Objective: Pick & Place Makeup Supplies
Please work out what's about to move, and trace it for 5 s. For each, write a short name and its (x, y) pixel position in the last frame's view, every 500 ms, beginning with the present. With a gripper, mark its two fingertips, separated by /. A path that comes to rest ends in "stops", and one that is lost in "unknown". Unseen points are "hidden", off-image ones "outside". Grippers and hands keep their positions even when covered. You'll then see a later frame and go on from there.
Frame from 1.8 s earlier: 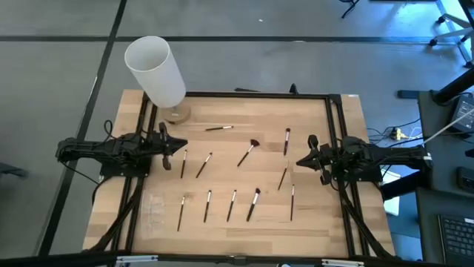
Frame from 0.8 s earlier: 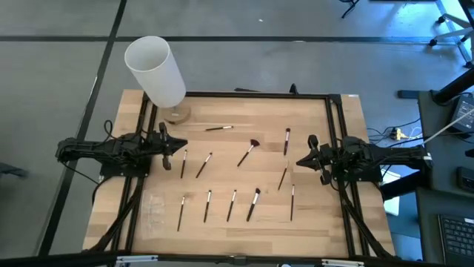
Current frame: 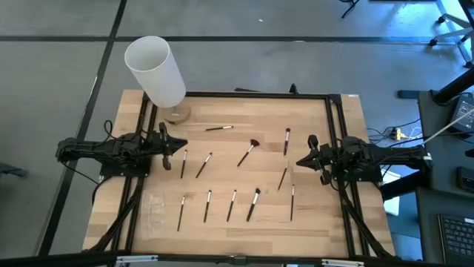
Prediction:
robot's right gripper: (296, 165)/(296, 164) (296, 165)/(296, 164) (296, 165)/(296, 164) (296, 165)/(296, 164) (296, 165)/(296, 164) (296, 165)/(296, 164) (295, 160)/(295, 159) (294, 151)/(294, 150) (294, 145)/(294, 144) (297, 127)/(297, 127) (295, 134)/(298, 132)

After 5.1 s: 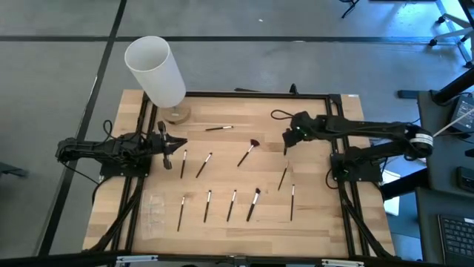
round-tipped makeup brush: (287, 142) (288, 142) (289, 142) (284, 138) (256, 128) (238, 133) (226, 142) (225, 144) (225, 142) (225, 143) (216, 147)
robot's left gripper: (187, 140)/(187, 141) (186, 136)/(186, 137) (184, 130)/(184, 131) (186, 131)/(186, 132) (192, 133)/(193, 135) (203, 133)/(205, 140) (225, 133)/(227, 142) (226, 140)/(227, 150) (225, 137)/(227, 146) (227, 139)/(228, 146) (223, 143)/(224, 146)
robot's right gripper: (292, 134)/(296, 132) (285, 140)/(292, 138) (287, 140)/(291, 138) (281, 135)/(283, 134) (248, 122)/(249, 121) (234, 131)/(234, 128) (222, 142)/(222, 139) (221, 143)/(221, 140) (221, 140)/(221, 137) stops

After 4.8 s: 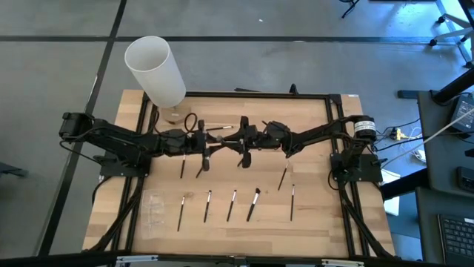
round-tipped makeup brush: (224, 144) (203, 151) (172, 174) (157, 186) (160, 187) (174, 190) (179, 191) (179, 191) (179, 191) (177, 190) (172, 188)
robot's left gripper: (227, 142)/(227, 145) (204, 149)/(204, 151) (171, 182)/(172, 183) (154, 181)/(155, 183) (153, 183)/(154, 186) (153, 185)/(156, 190) (164, 175)/(167, 180) (177, 183)/(181, 187) (181, 185)/(184, 190) (181, 188)/(182, 190) (171, 171)/(172, 173)
robot's right gripper: (221, 142)/(221, 139) (232, 136)/(233, 128) (235, 139)/(237, 132) stops

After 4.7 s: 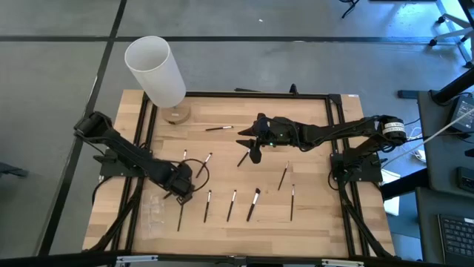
round-tipped makeup brush: (176, 188) (169, 188) (163, 187) (158, 188) (156, 191) (154, 194) stops
robot's left gripper: (180, 186)/(181, 188) (166, 168)/(168, 170) (160, 178)/(162, 180) (157, 186)/(159, 188) (155, 185)/(159, 189) (161, 167)/(168, 173) (214, 143)/(219, 150) (234, 144)/(237, 150) (237, 125)/(241, 131) (233, 110)/(238, 116) (240, 119)/(244, 123)
robot's right gripper: (236, 140)/(238, 133) (236, 141)/(238, 133) (237, 139)/(239, 131) (237, 137)/(239, 130) (237, 137)/(239, 130) (237, 137)/(239, 130) (259, 125)/(262, 117) (271, 108)/(277, 102) (270, 100)/(276, 96) (254, 99)/(259, 94) (259, 99)/(264, 95)

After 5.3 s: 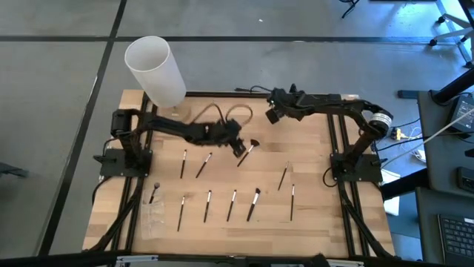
thick makeup brush: (253, 205) (253, 205) (253, 205) (250, 203) (242, 200) (234, 197) (218, 194) (192, 191) (165, 188) (157, 188) (158, 189)
slim makeup brush: (232, 205) (232, 205) (232, 205) (230, 205) (227, 203) (223, 201) (220, 199) (218, 198) stops
robot's left gripper: (240, 135)/(245, 141) (254, 166)/(258, 172) (258, 188)/(262, 194) (257, 193)/(261, 198) (253, 197)/(256, 202) (249, 193)/(250, 195) (220, 169)/(221, 171) (190, 184)/(192, 186) (170, 180)/(172, 182) (162, 180)/(163, 182) (164, 181)/(165, 184)
robot's right gripper: (280, 108)/(286, 104) (285, 120)/(292, 117) (288, 137)/(293, 135) (285, 138)/(291, 136) (284, 138)/(289, 135) (284, 138)/(289, 135) (283, 138)/(288, 135) stops

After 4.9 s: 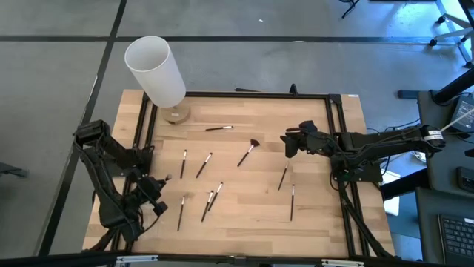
robot's left gripper: (164, 181)/(166, 183) (162, 184)/(163, 186) (158, 184)/(161, 187) (156, 184)/(163, 190) (145, 186)/(152, 191) (137, 191)/(145, 195) (141, 190)/(149, 195) (171, 166)/(178, 170) (233, 143)/(239, 148) (252, 147)/(256, 153) (247, 148)/(250, 153)

